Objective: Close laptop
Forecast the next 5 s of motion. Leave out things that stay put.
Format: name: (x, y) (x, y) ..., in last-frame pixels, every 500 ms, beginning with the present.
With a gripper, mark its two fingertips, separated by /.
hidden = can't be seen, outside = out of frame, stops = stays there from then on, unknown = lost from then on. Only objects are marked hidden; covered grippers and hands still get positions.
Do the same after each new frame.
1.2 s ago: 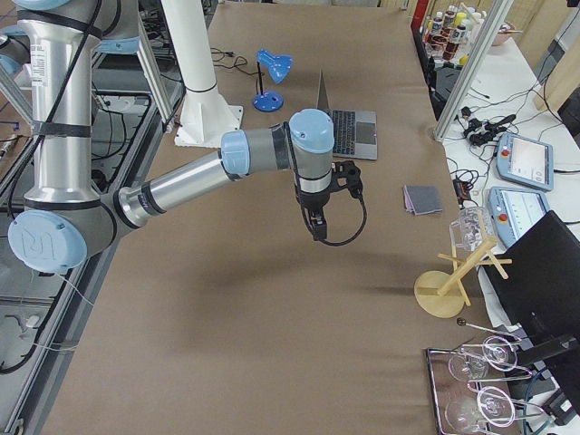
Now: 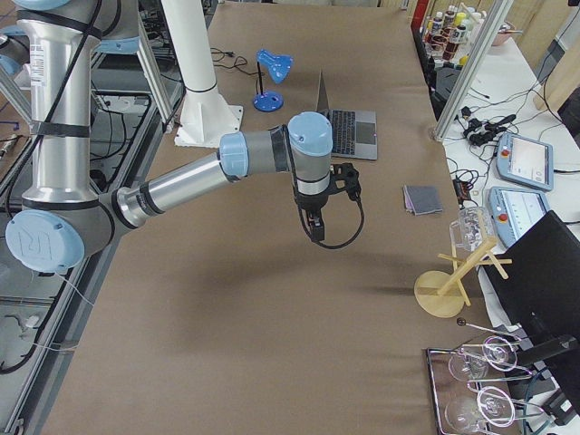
left gripper: (318, 241)/(318, 239) (316, 245)/(316, 243) (315, 244)/(315, 242) (315, 236)/(315, 234) (307, 196)/(307, 194) (299, 163)/(299, 161) (292, 131)/(292, 129) (293, 118)/(293, 116) (299, 116)/(299, 114) (305, 114)/(305, 112) (309, 112)/(309, 110)
right gripper: outside outside outside outside outside outside (313, 55)/(313, 54) (313, 60)/(313, 59) (315, 67)/(315, 66) (316, 73)/(316, 72) (321, 75)/(321, 74)

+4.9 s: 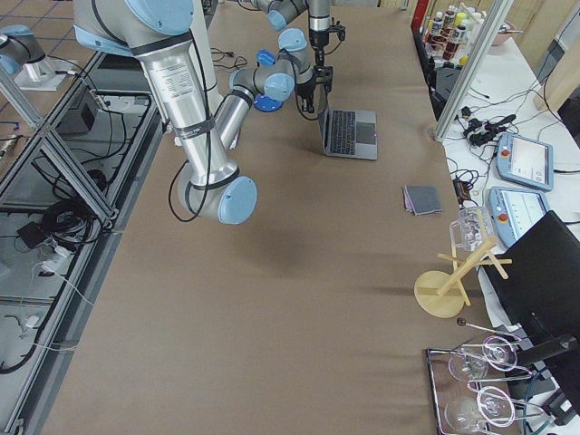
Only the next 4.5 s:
left gripper: (309, 112)/(309, 111) (311, 111)/(311, 109) (325, 115)/(325, 113) (341, 120)/(341, 119) (357, 126)/(357, 124) (362, 134)/(362, 132) (367, 140)/(367, 138) (377, 139)/(377, 138) (375, 172)/(375, 170) (362, 240)/(362, 238)
right gripper: (320, 75)/(320, 74) (325, 74)/(325, 74) (335, 78)/(335, 77) (346, 83)/(346, 82) (356, 88)/(356, 87) (360, 96)/(360, 95) (362, 99)/(362, 98) (361, 74)/(361, 73) (340, 23)/(340, 22) outside

